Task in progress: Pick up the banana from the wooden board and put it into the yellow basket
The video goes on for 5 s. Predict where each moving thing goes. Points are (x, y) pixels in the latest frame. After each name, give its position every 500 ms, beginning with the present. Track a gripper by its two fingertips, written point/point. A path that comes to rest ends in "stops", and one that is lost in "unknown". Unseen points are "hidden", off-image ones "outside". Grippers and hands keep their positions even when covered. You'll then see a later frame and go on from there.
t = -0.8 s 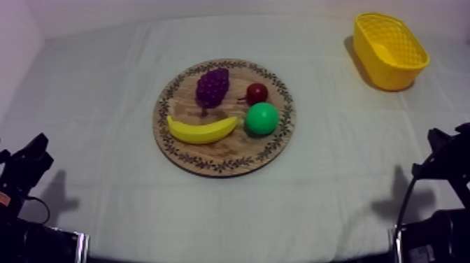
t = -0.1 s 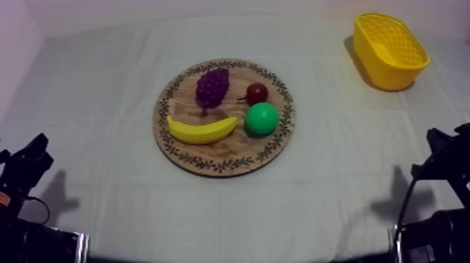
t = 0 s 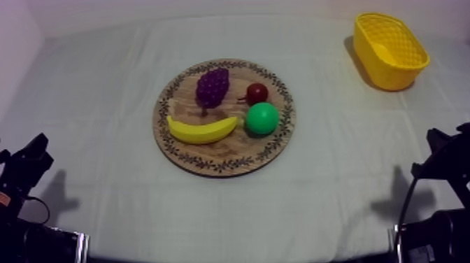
robot's right gripper: (430, 133)/(431, 133) (434, 112)/(434, 111) (415, 40)/(416, 39) (336, 9)/(337, 7) (265, 37)/(266, 34) (248, 59)/(248, 55) (243, 93)/(242, 50) (238, 106)/(236, 60) (212, 125)/(210, 84) (203, 147)/(203, 110) (201, 150)/(201, 115)

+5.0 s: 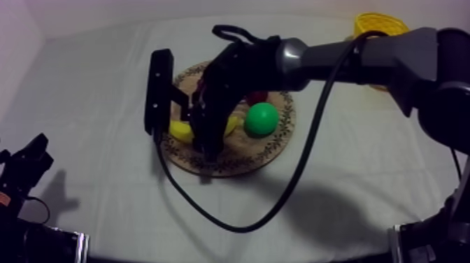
yellow banana: (202, 131) (206, 129) (207, 99) (217, 41) hidden (384, 3) (397, 24) (399, 41) (396, 48) (397, 53) (397, 56)
robot's right gripper: (201, 150)/(201, 115) (204, 139)/(205, 119) (204, 137)/(205, 118) (210, 54)/(214, 36) outside outside (395, 30)/(404, 24) (391, 41)/(400, 35) (384, 47)/(396, 41) (399, 37)/(403, 36) (433, 27)/(433, 27)

